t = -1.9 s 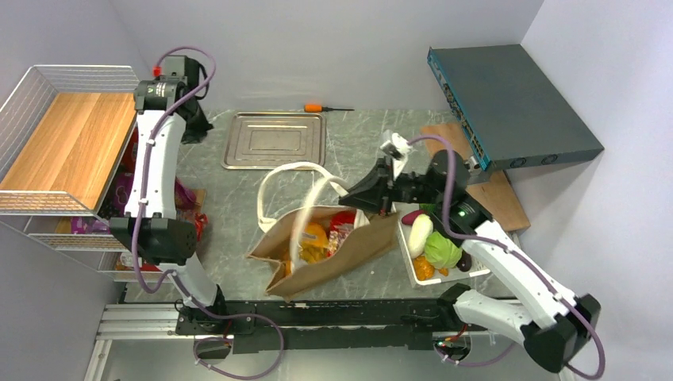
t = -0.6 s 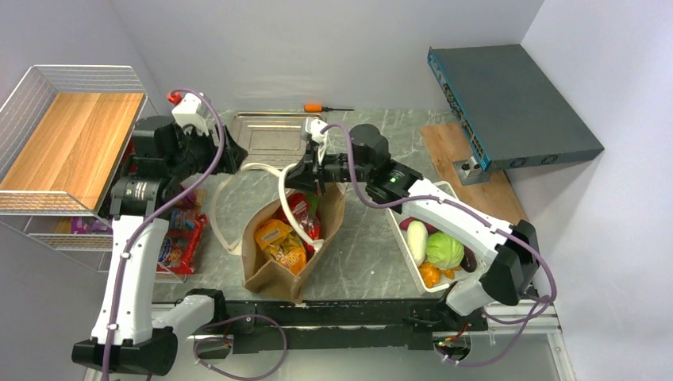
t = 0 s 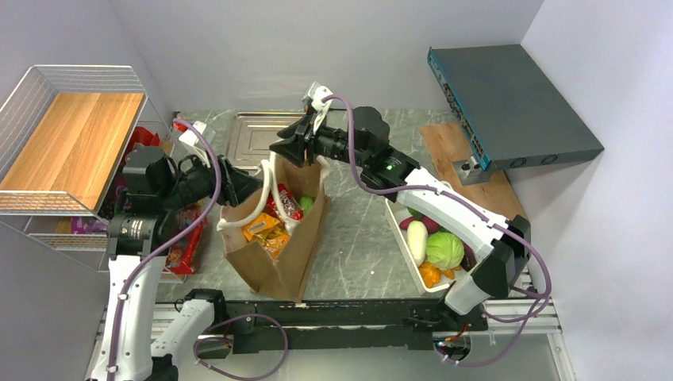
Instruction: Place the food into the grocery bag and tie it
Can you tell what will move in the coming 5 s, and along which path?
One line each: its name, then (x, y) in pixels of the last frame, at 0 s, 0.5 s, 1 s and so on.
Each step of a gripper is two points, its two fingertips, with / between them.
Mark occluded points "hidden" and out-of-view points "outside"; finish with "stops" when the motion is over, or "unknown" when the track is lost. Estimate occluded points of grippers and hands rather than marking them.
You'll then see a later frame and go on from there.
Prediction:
brown tote bag with white handles: (276, 225) (276, 225) (276, 225) (276, 225) (276, 225) (276, 225) (276, 225) (278, 225) (283, 225) (289, 226) (289, 227)
orange snack packet: (266, 235) (266, 235) (266, 235) (266, 235) (266, 235) (266, 235) (266, 235) (268, 236) (271, 235) (275, 235) (279, 240)
red snack packet: (285, 206) (285, 206) (285, 206) (285, 206) (285, 206) (285, 206) (285, 206) (287, 208) (291, 211) (296, 216) (297, 223)
robot's left gripper: (249, 174)/(263, 181) (252, 185)/(266, 194) (253, 189)/(264, 196) (260, 194)/(265, 198) (263, 198)/(263, 198) (263, 197)/(263, 197) (264, 196)/(264, 196) (251, 168)/(251, 168) (247, 155)/(247, 155) (249, 150)/(249, 150) (250, 158)/(250, 158)
robot's right gripper: (270, 146)/(276, 135) (271, 137)/(281, 126) (295, 162)/(310, 151) (274, 169)/(288, 164) (256, 152)/(270, 151) (272, 155)/(294, 156) (261, 149)/(284, 165) (278, 150)/(303, 156) (282, 189)/(306, 189) (283, 215)/(305, 217) (260, 219)/(285, 223)

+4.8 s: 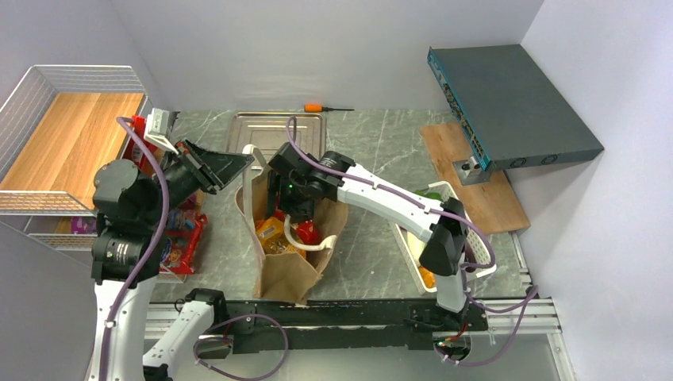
brown tote bag with white handles: (289, 227) (290, 227) (290, 227) (288, 228) (284, 228) (283, 235) (281, 239) (278, 237) (279, 233) (279, 222) (289, 221)
orange snack packet: (279, 239) (279, 241) (280, 242) (279, 242) (279, 241) (282, 243) (279, 247) (275, 245) (272, 241) (269, 228) (286, 228)
red snack packet: (299, 224) (293, 222) (288, 220) (288, 219) (287, 217) (289, 216) (287, 217) (285, 215) (285, 210) (284, 199) (289, 201)
robot's left gripper: (251, 155)/(251, 155) (251, 159)/(251, 159) (253, 159)/(253, 159) (255, 159)/(255, 159) (263, 155)/(263, 155) (272, 156)/(272, 156) (273, 175)/(273, 175) (272, 175)/(274, 180) (262, 178)/(273, 188) (233, 179)/(256, 192) (223, 164)/(253, 171)
robot's right gripper: (266, 218)/(289, 221) (271, 226)/(295, 229) (292, 233)/(301, 233) (279, 189)/(282, 189) (294, 165)/(296, 166) (251, 191)/(252, 190) (261, 184)/(262, 183) (253, 176)/(253, 176) (255, 156)/(254, 156) (253, 144)/(252, 144) (266, 146)/(264, 147)

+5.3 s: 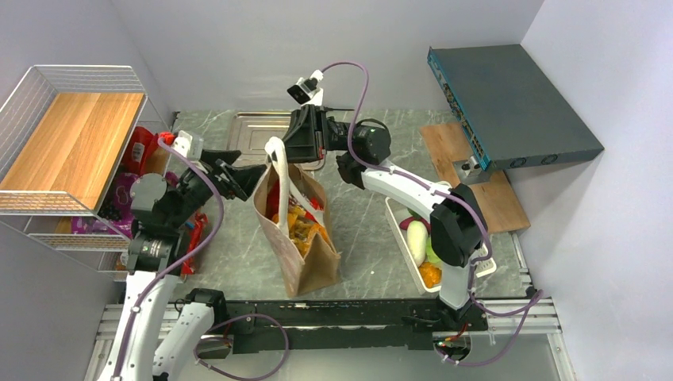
brown tote bag with white handles: (298, 224) (293, 237) (290, 234) (289, 234) (286, 233) (286, 232) (286, 232) (287, 226) (286, 224) stops
orange snack packet: (301, 231) (299, 244) (297, 241) (296, 241) (292, 239) (291, 238) (290, 237) (290, 231) (291, 230) stops
red snack packet: (293, 205) (294, 221) (291, 217) (291, 216) (289, 214) (290, 213) (290, 212) (291, 207) (292, 206) stops
robot's left gripper: (241, 151)/(264, 163) (261, 174)/(268, 184) (263, 168)/(270, 176) (273, 155)/(281, 164) (274, 152)/(288, 170) (266, 164)/(279, 178) (271, 159)/(285, 174) (282, 152)/(287, 157) (280, 149)/(291, 161) (278, 137)/(293, 153) (291, 144)/(291, 144)

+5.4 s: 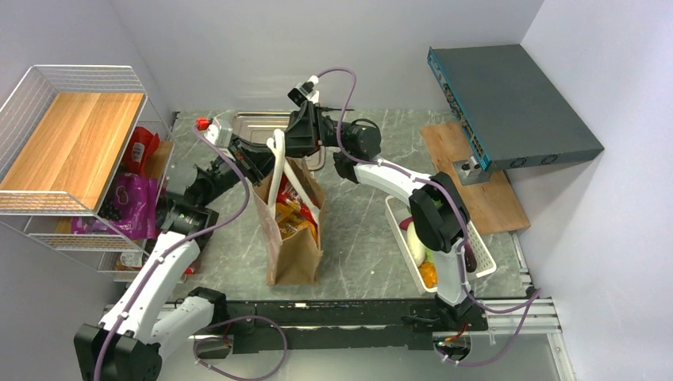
brown tote bag with white handles: (288, 219) (284, 222) (279, 220) (275, 219) (274, 219) (271, 219) (269, 219) (269, 219) (270, 219) (269, 219) (265, 223)
orange snack packet: (292, 223) (283, 227) (274, 228) (269, 228) (266, 228) (261, 230) (259, 231) (259, 231) (259, 231) (258, 231) (249, 231)
red snack packet: (292, 200) (287, 200) (281, 200) (273, 201) (268, 202) (262, 205) (259, 206) (259, 206) (261, 206) (260, 208) (254, 210)
robot's left gripper: (287, 148)/(287, 148) (279, 150)/(279, 150) (262, 150)/(262, 150) (249, 145)/(249, 145) (246, 147)/(246, 147) (229, 149)/(229, 149) stops
robot's right gripper: (273, 143)/(269, 147) (294, 129)/(286, 136) (290, 144)/(288, 144) (279, 163)/(279, 161) (253, 181)/(253, 177) (253, 162)/(258, 156) (265, 166)/(268, 160) (253, 183)/(252, 180) (240, 199)/(237, 194) (232, 198)/(229, 191) (223, 198)/(220, 190)

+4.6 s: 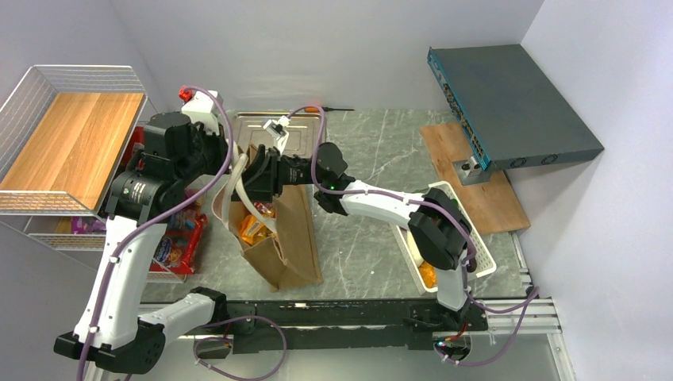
brown tote bag with white handles: (269, 219) (264, 224) (253, 228) (242, 232) (245, 230) (256, 227) (268, 225) (280, 222) (286, 219) (293, 223) (296, 226)
orange snack packet: (258, 231) (246, 232) (235, 229) (223, 227) (235, 228) (251, 229) hidden hidden hidden hidden hidden
red snack packet: (260, 208) (252, 210) (245, 209) (239, 207) (245, 208) (256, 209) (271, 211) hidden hidden hidden hidden
robot's left gripper: (232, 151)/(232, 151) (232, 151)/(232, 151) (230, 147)/(230, 147) (229, 140)/(229, 140) (234, 143)/(234, 143) (230, 151)/(230, 151) (223, 161)/(223, 161) (218, 170)/(218, 170) (217, 182)/(217, 182) (221, 202)/(221, 202) (224, 216)/(224, 216)
robot's right gripper: (229, 198)/(227, 191) (220, 200)/(218, 192) (207, 196)/(204, 191) (200, 187)/(198, 185) (217, 181)/(217, 181) (248, 173)/(249, 173) (278, 164)/(278, 163) (320, 165)/(320, 165) (346, 170)/(347, 170) (358, 178)/(359, 178) (363, 185)/(363, 185)

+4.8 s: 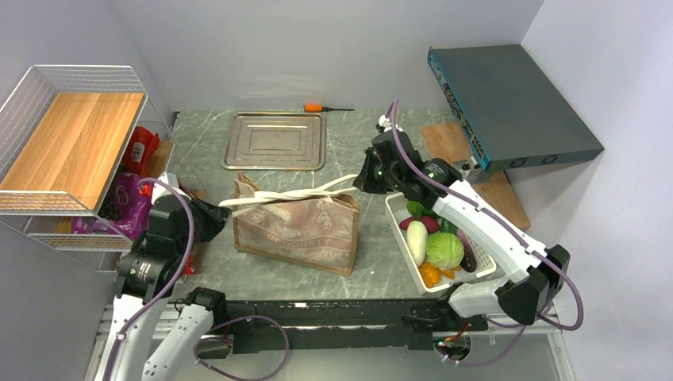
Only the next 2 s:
brown tote bag with white handles: (296, 226) (297, 226) (351, 207) stops
robot's left gripper: (223, 211)/(223, 211) (226, 221)/(226, 221) (175, 239)/(180, 232) (162, 235)/(188, 210) (167, 218)/(197, 196)
robot's right gripper: (362, 183)/(363, 183) (364, 185)/(365, 185) (422, 171)/(428, 172) (405, 168)/(439, 165) (406, 158)/(441, 157)

